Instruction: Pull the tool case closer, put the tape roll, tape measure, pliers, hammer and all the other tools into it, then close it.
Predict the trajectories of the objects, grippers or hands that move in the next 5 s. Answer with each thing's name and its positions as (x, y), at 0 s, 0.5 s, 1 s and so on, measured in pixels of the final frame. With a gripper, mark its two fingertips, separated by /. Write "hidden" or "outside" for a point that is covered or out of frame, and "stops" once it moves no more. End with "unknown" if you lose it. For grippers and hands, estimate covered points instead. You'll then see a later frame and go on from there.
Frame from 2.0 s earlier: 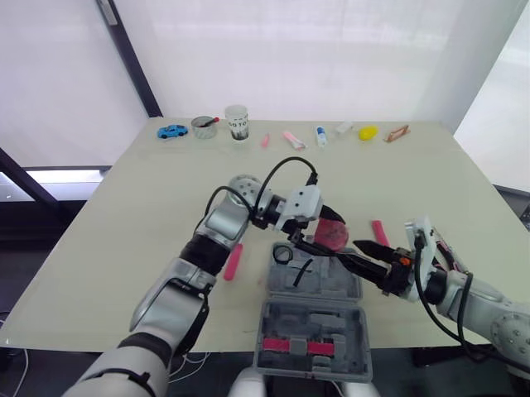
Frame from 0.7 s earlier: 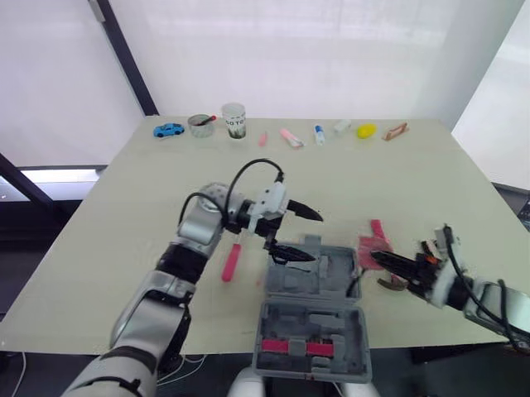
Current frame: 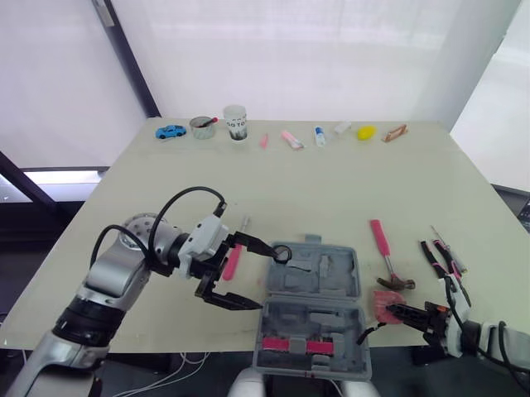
pink tape measure: (389, 307) (391, 311) (390, 310) (391, 310) (390, 310) (390, 297) (371, 264) (347, 257) (340, 262) (338, 260) (337, 258)
left gripper: (278, 255)/(263, 307) (276, 257)/(262, 310) (272, 256)/(259, 309) (272, 257)/(258, 312) (270, 257)/(256, 311) (269, 254)/(256, 308) (263, 245)/(254, 296) (247, 238)/(244, 284) (239, 238)/(238, 282) stops
right gripper: (386, 309)/(391, 304) (388, 308)/(397, 301) (406, 325)/(420, 300) (387, 326)/(386, 286) (382, 327)/(388, 293) (379, 312)/(386, 282) (362, 279)/(366, 249) (342, 271)/(344, 244) (336, 275)/(338, 249) (340, 272)/(343, 244) (345, 267)/(350, 237)

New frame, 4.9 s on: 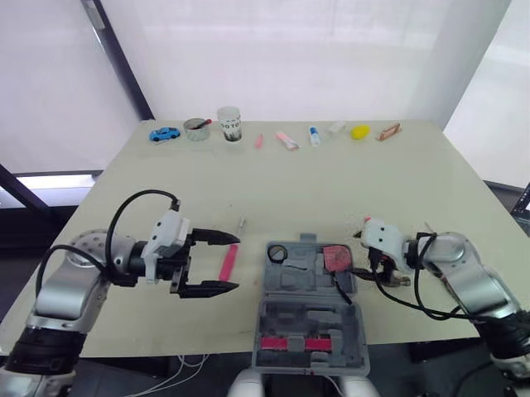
pink and black pliers: (440, 269) (440, 269) (439, 269) (434, 274) (442, 270) (441, 270) (442, 270) (442, 270) (439, 268) (433, 260) (426, 251)
left gripper: (241, 241)/(239, 285) (242, 237)/(241, 281) (241, 237)/(240, 280) (238, 241)/(239, 284) (217, 244)/(230, 276) (165, 272)/(190, 289) (150, 283)/(176, 300) (205, 256)/(219, 288) (258, 239)/(257, 284) (265, 237)/(262, 283) (272, 235)/(267, 283)
right gripper: (348, 270)/(353, 236) (336, 256)/(340, 242) (332, 256)/(336, 248) (330, 261)/(334, 253) (365, 246)/(372, 241) (458, 294)/(484, 288) (481, 325)/(519, 323) (456, 299)/(490, 292) (439, 291)/(466, 282) (435, 280)/(454, 271) (431, 269)/(443, 260)

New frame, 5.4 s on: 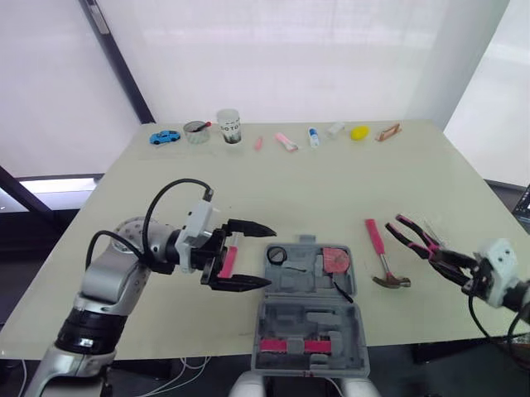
pink and black pliers: (421, 245) (349, 248) (317, 266) (301, 279) (297, 280) stops
clear tester screwdriver: (443, 246) (447, 247) (446, 246) (444, 246) (443, 246) (444, 247) (443, 248) (441, 250) (435, 254) (437, 252) (444, 248)
left gripper: (277, 234)/(272, 283) (246, 237)/(241, 280) (227, 244)/(222, 287) (217, 250)/(212, 292) (217, 250)/(212, 293) (219, 252)/(214, 294) (221, 252)/(216, 294) (223, 252)/(218, 294) (222, 253)/(218, 295) (222, 255)/(220, 295) (212, 251)/(221, 280)
right gripper: (428, 261)/(434, 251) (363, 258)/(366, 246) (335, 273)/(337, 263) (321, 284)/(323, 276) (316, 285)/(318, 265) (310, 282)/(312, 251) (304, 276)/(305, 260) (299, 271)/(300, 268) (297, 274)/(298, 270) (298, 267)/(299, 264) (334, 247)/(339, 243)

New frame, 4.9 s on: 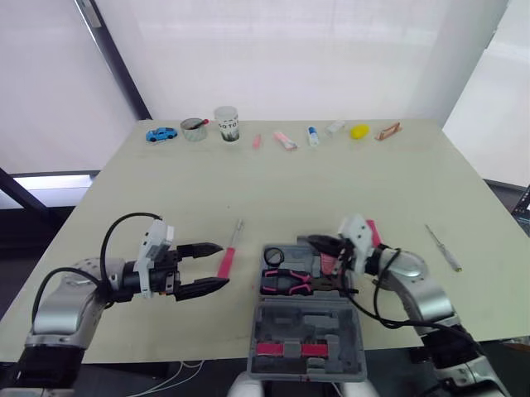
pink tape measure: (333, 262) (334, 261) (334, 261) (336, 261) (336, 261) (335, 261) (336, 261) (335, 260) (334, 259) (333, 257) (335, 249)
pink and black pliers: (296, 283) (297, 282) (297, 281) (299, 281) (299, 281) (298, 280) (300, 280) (299, 279) (298, 278) (298, 276) (300, 268)
grey tool case: (307, 311) (308, 310) (308, 309) (309, 309) (309, 309) (308, 309) (309, 309) (307, 307) (306, 307) (306, 303) (309, 294)
black tape roll: (274, 256) (274, 256) (275, 256) (277, 256) (277, 255) (276, 255) (277, 254) (277, 253) (276, 253) (275, 251) (278, 245)
left gripper: (224, 248)/(229, 280) (163, 261)/(188, 280) (125, 303)/(155, 316) (178, 280)/(193, 302) (220, 289)/(225, 304) (244, 310)/(244, 313) (254, 305)/(254, 308) (258, 299)/(258, 301) (261, 293)/(261, 296) (266, 290)/(265, 292) (269, 282)/(268, 285)
right gripper: (306, 240)/(307, 237) (448, 274)/(464, 267) (491, 339)/(527, 334) (435, 312)/(462, 295) (392, 302)/(404, 290) (363, 305)/(364, 302) (349, 302)/(350, 299) (347, 301)/(348, 299) (345, 300)/(346, 297) (346, 297)/(346, 294) (347, 288)/(348, 286)

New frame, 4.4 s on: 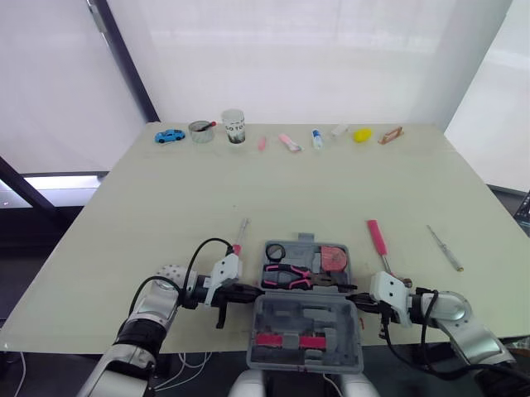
pink tape measure: (333, 258) (334, 251) (336, 244) (337, 237) (336, 234) (332, 233) (329, 231) (328, 230) (328, 232) stops
pink and black pliers: (297, 277) (299, 270) (302, 262) (304, 255) (302, 253) stops
grey tool case: (306, 305) (309, 296) (312, 287) (315, 278) (312, 276) stops
black tape roll: (275, 252) (277, 246) (279, 240) (282, 233) (280, 231) stops
left gripper: (265, 291)/(264, 294) (268, 284)/(267, 286) (272, 276)/(271, 279) (275, 269)/(274, 271) (273, 266)/(273, 269) (271, 266)/(270, 269) (270, 266)/(269, 269) (269, 266)/(268, 269) (268, 267)/(267, 269) (267, 267)/(266, 270) (255, 267)/(257, 271)
right gripper: (345, 299)/(346, 296) (347, 290)/(348, 287) (348, 281)/(349, 278) (349, 272)/(350, 270) (347, 270)/(348, 267) (344, 267)/(345, 264) (343, 264)/(344, 262) (342, 263)/(343, 261) (346, 264)/(347, 262) (356, 265)/(358, 263) (374, 269)/(379, 265)

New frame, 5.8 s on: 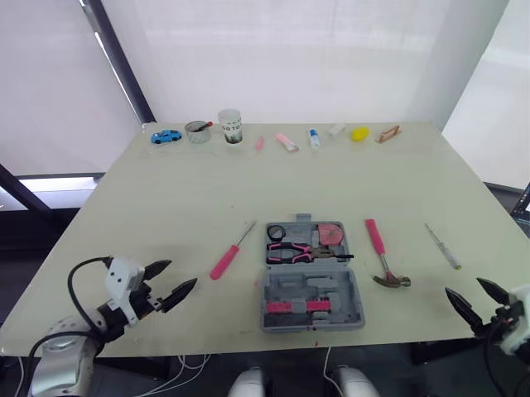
clear tester screwdriver: (443, 246) (445, 247) (445, 247) (444, 246) (442, 248) (438, 260) (428, 269) stops
left gripper: (171, 261)/(197, 278) (169, 269)/(194, 287) (213, 237)/(230, 267) (257, 226)/(265, 266) (273, 225)/(278, 271) (289, 234)/(287, 285) (293, 236)/(290, 288) (293, 236)/(290, 288) (286, 236)/(286, 287) (273, 237)/(275, 286) (264, 253)/(257, 309)
right gripper: (446, 287)/(476, 278) (459, 289)/(494, 285) (436, 249)/(467, 242) (427, 239)/(453, 236) (432, 248)/(444, 246) (434, 261)/(441, 260) (420, 267)/(432, 268) (419, 262)/(442, 261) (427, 260)/(446, 247) (433, 276)/(424, 240) (445, 286)/(414, 263)

